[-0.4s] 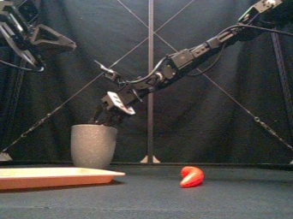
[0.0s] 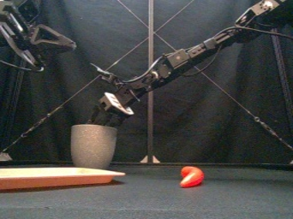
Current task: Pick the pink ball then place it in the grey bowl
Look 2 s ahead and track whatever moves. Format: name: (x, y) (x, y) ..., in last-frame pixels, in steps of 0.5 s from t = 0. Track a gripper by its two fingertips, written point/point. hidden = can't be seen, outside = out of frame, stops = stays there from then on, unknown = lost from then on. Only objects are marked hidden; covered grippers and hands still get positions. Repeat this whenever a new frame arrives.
left gripper: (76, 45)/(75, 48) (74, 50)/(73, 53) (72, 55)/(71, 58) (70, 61)/(69, 63) (68, 66)/(66, 68)
right gripper: (87, 128)/(98, 133) (120, 105)/(128, 111) (161, 78)/(163, 88) (208, 57)/(202, 71) (228, 63)/(221, 77)

